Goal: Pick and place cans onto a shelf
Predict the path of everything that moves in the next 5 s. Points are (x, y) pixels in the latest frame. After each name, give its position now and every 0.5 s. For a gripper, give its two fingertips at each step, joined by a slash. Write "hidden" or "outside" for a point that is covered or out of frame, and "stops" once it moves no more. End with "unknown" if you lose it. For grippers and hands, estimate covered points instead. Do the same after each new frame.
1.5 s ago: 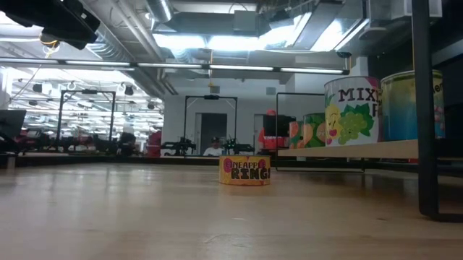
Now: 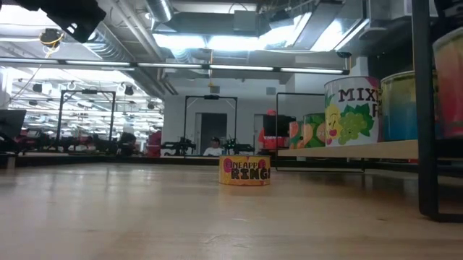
robot's left gripper: (102, 12)/(95, 4) (106, 14)/(100, 6) (107, 11)/(101, 4) (110, 6)/outside outside (186, 12)/(185, 2) outside (287, 48)/(289, 43) (257, 100)/(258, 100) (257, 108)/(258, 107) (257, 114)/(258, 112)

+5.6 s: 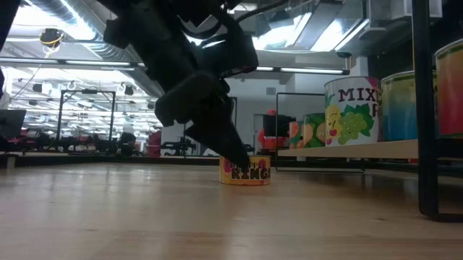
short yellow pineapple rings can: (245, 170) (245, 170) (267, 147) (317, 83) (346, 47) (364, 49) (378, 79) (384, 111) (382, 119) (381, 124) (381, 124)
robot's left gripper: (246, 162)/(247, 165) (251, 164)/(251, 165) (275, 137)/(275, 137) (341, 36)/(341, 36) (357, 18)/(357, 18) (375, 12)/(375, 12) (394, 39)/(394, 39) (398, 88)/(398, 88) (396, 98)/(400, 95) (393, 80)/(399, 75) (358, 34)/(362, 28)

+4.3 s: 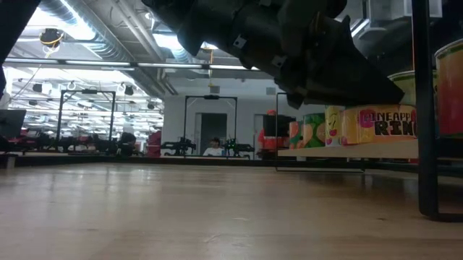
short yellow pineapple rings can: (381, 124) (381, 124) (381, 124) (381, 124) (398, 124) (402, 124) stops
robot's left gripper: (394, 99)/(400, 95) (385, 31)/(390, 24) (313, 81)/(315, 77) (314, 133)/(315, 132) (359, 106)/(360, 106) (364, 40)/(364, 40) outside outside outside (148, 28)/(148, 28) (143, 46)/(143, 46)

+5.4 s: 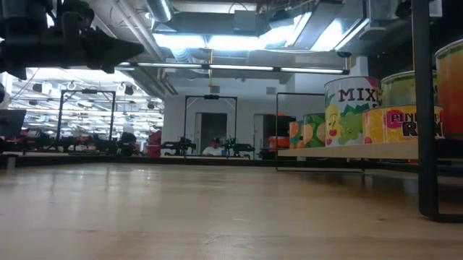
robot's left gripper: (142, 48)/(142, 48) (137, 37)/(137, 37) (127, 28)/(126, 28) (121, 34)/(121, 34) (121, 47)/(121, 47) (120, 65)/(120, 65) stops
robot's right gripper: outside outside outside (433, 1)/(414, 8) (430, 16)/(411, 22) (430, 31)/(411, 37) stops

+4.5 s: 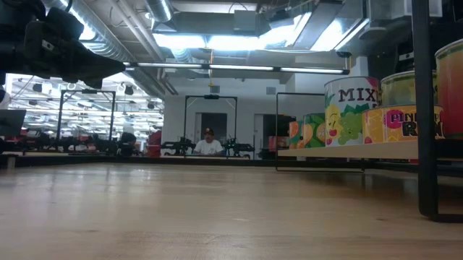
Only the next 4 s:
robot's right gripper: (430, 31)/(411, 37) (430, 31)/(411, 37) (430, 30)/(411, 37) (419, 33)/(402, 38) (384, 45)/(376, 50) (380, 50)/(371, 55) (377, 59)/(368, 63) stops

